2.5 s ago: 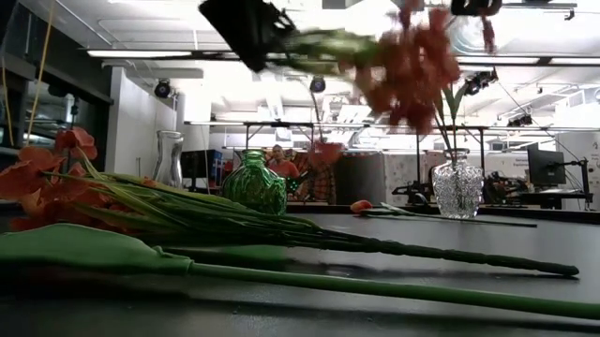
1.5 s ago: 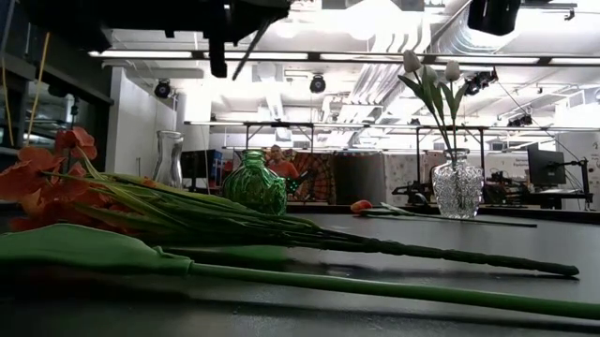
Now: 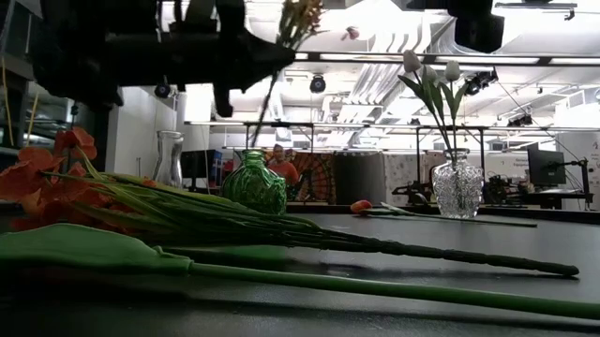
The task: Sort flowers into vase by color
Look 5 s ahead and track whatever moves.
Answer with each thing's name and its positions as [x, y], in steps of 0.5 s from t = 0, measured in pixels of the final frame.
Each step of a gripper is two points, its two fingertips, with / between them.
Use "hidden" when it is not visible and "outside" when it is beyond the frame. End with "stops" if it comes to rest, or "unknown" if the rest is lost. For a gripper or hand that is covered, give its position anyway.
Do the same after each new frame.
orange flower bunch: [292, 36] [304, 42] [307, 55] [309, 66] [309, 71] [309, 76] [309, 77] [309, 77] [309, 77] [309, 77] [304, 79]
orange flower bunch: [178, 208] [178, 208] [178, 208] [178, 208] [178, 208] [178, 208] [178, 208] [175, 208] [291, 168] [379, 69] [288, 16]
left gripper: [295, 57]/[292, 52] [305, 70]/[302, 64] [310, 69]/[301, 64] [277, 80]/[264, 70] [216, 101]/[200, 80] [155, 121]/[136, 90] [153, 132]/[142, 105] [163, 133]/[157, 110] [169, 56]/[158, 38] outside outside
right gripper: [406, 6]/[412, 0] [407, 10]/[412, 0] [409, 12]/[412, 0] [401, 17]/[412, 20] [386, 27]/[411, 53] [371, 37]/[411, 87] [321, 152]/[358, 171] [265, 244]/[300, 235] [389, 172]/[411, 165] [419, 63]/[433, 60] [286, 7]/[295, 7]

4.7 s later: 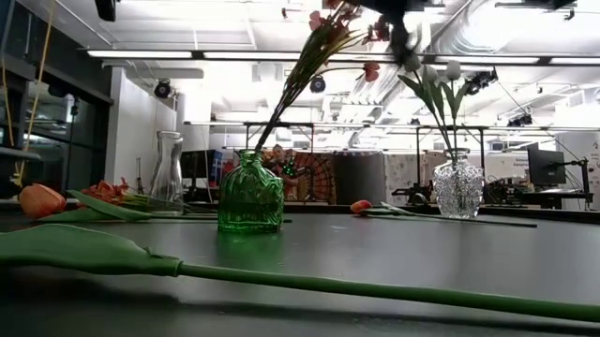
orange flower bunch: [309, 77] [300, 81] [302, 77] [304, 75] [294, 75] [276, 76] [272, 77] [271, 77] [271, 77] [270, 77] [283, 78]
orange flower bunch: [394, 19] [217, 14] [220, 10] [244, 9] [257, 13] [234, 28] [235, 43] [235, 47] [232, 51] [228, 54] [213, 103]
green glass vase: [250, 194] [250, 194] [250, 194] [250, 194] [250, 194] [251, 194] [254, 194] [255, 194] [264, 194] [276, 195] [279, 195]
left gripper: outside outside [167, 0]/[156, 0] [171, 36]/[162, 7] [180, 49]/[176, 17] [185, 51]/[184, 20] [186, 54]/[186, 25] [186, 54]/[186, 27] [186, 54]/[186, 27] [186, 54]/[186, 27] [185, 57]/[186, 32]
right gripper: [389, 19]/[403, 17] [217, 0]/[223, 0] [217, 0]/[223, 0] [221, 0]/[227, 0] outside [226, 24]/[232, 18] [229, 54]/[235, 47] [231, 56]/[236, 50] [226, 63]/[233, 56] [224, 67]/[231, 60] [248, 61]/[251, 45]

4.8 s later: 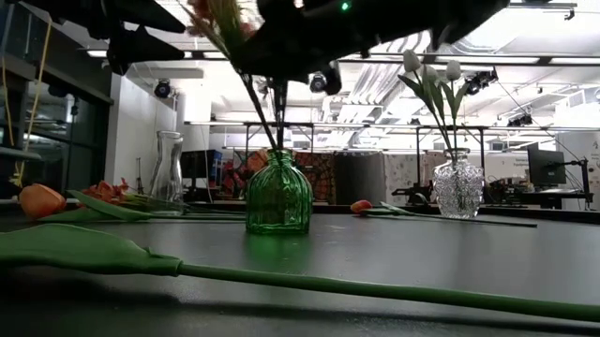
orange flower bunch: [279, 77] [289, 79] stops
orange flower bunch: [231, 47] [187, 187] [171, 203] [171, 203] [171, 203] [172, 203] [202, 193] [210, 151] [200, 81] [192, 12] [216, 6]
orange tulip: [105, 210] [105, 210] [105, 210] [105, 210] [105, 210] [105, 210] [115, 208] [120, 208] stops
left gripper: [186, 55]/[186, 29] [184, 61]/[187, 37] [170, 92]/[169, 63] [174, 159]/[193, 131] [175, 213]/[211, 190] [166, 217]/[204, 208] [195, 211]/[212, 207] [198, 168]/[205, 166] [188, 89]/[196, 85] [190, 9]/[199, 4] outside
right gripper: [230, 64]/[246, 49] [275, 58]/[260, 40] [304, 45]/[292, 27] [328, 46]/[318, 30] [347, 48]/[338, 32] [346, 48]/[338, 31] [345, 44]/[337, 21] [344, 27]/[337, 8] [343, 11]/[337, 0] outside outside

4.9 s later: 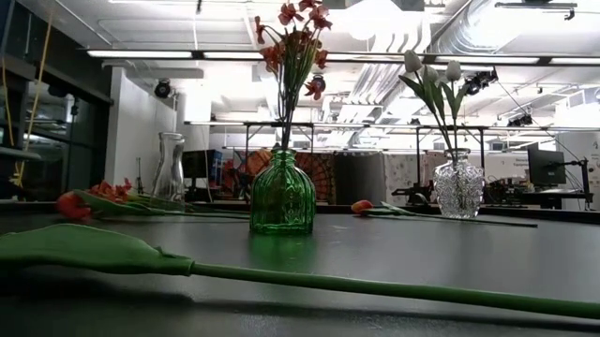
orange flower bunch: [200, 4] [279, 14] [292, 23] [282, 33] [282, 37] [281, 45] [282, 58] [285, 75] stops
green glass vase: [283, 195] [283, 195] [283, 195] [276, 195] stops
left gripper: outside [286, 0]/[284, 0] [298, 39]/[295, 33] [284, 61]/[281, 55] [283, 67]/[280, 60] [280, 75]/[278, 69] [277, 80]/[279, 68] [273, 86]/[282, 64] [251, 66]/[254, 38] [197, 97]/[202, 72] [166, 130]/[174, 113]

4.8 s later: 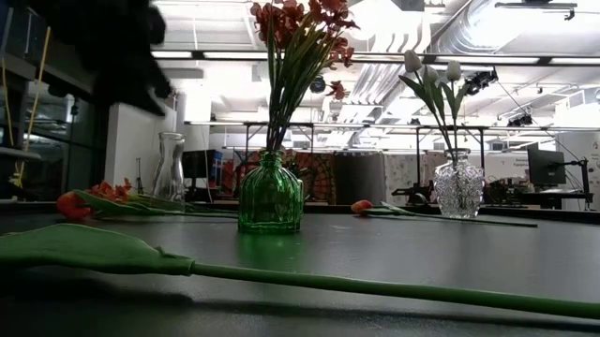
orange flower bunch: [141, 199] [141, 199] [141, 199] [141, 199] [141, 199] [158, 185] [179, 167] [228, 61] hidden hidden [364, 3]
left gripper: [165, 115]/[172, 93] [166, 153]/[176, 142] [200, 164]/[214, 157] [213, 190]/[226, 186] [200, 209]/[210, 208] [208, 184]/[216, 183] [222, 148]/[227, 147] outside outside outside outside

